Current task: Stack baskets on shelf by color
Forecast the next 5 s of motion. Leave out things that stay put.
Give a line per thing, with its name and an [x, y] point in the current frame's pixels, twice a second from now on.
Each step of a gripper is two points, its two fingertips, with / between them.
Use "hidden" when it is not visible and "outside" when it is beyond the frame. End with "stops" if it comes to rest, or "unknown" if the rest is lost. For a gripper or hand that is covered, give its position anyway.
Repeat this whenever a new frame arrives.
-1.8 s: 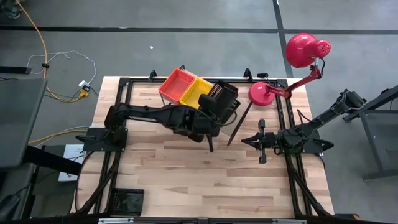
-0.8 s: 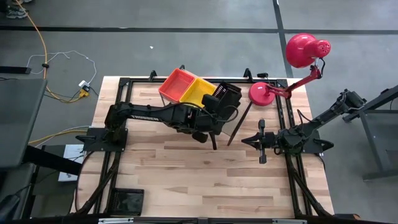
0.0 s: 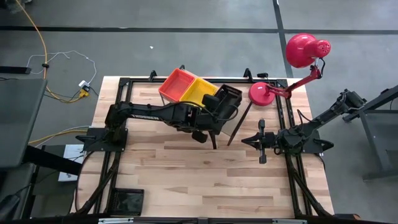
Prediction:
black plastic basket: [127, 202] [127, 202] [127, 202] [127, 202] [127, 202] [127, 202] [127, 202] [127, 202] [129, 201] [152, 192] [177, 182]
robot's left gripper: [214, 114]/[214, 115] [214, 109]/[212, 114] [208, 110]/[206, 115] [188, 150]/[187, 151] [164, 179]/[163, 181] [157, 189]/[150, 194] [142, 199]/[133, 202] [145, 198]/[136, 199] [152, 198]/[143, 198] [168, 184]/[167, 184] [180, 170]/[180, 170]

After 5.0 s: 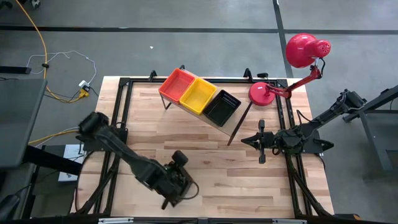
black plastic basket: [177, 182] [205, 156] [224, 113] [223, 110] [222, 110] [223, 109] [225, 108] stops
robot's left gripper: [180, 170]/[180, 170] [196, 136]/[196, 136] [212, 95]/[212, 95] [217, 94]/[217, 94] [217, 95]/[217, 95] [217, 95]/[217, 95] [217, 95]/[217, 95] [219, 96]/[217, 98] [215, 88]/[212, 93] [186, 105]/[186, 105] [173, 120]/[173, 120]

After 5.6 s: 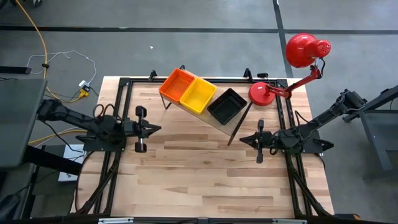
robot's left gripper: [161, 128]/[161, 128] [158, 128]/[158, 128] [151, 124]/[151, 124] [150, 124]/[150, 124] [152, 127]/[152, 127] [152, 129]/[152, 129] [155, 129]/[155, 130] stops
robot's right gripper: [239, 140]/[239, 140] [239, 140]/[239, 140] [239, 139]/[239, 139] [239, 139]/[239, 139] [239, 139]/[239, 139] [239, 139]/[239, 139] [239, 140]/[239, 140] [241, 138]/[241, 138] [248, 132]/[248, 132] [257, 132]/[257, 132] [255, 127]/[255, 127]

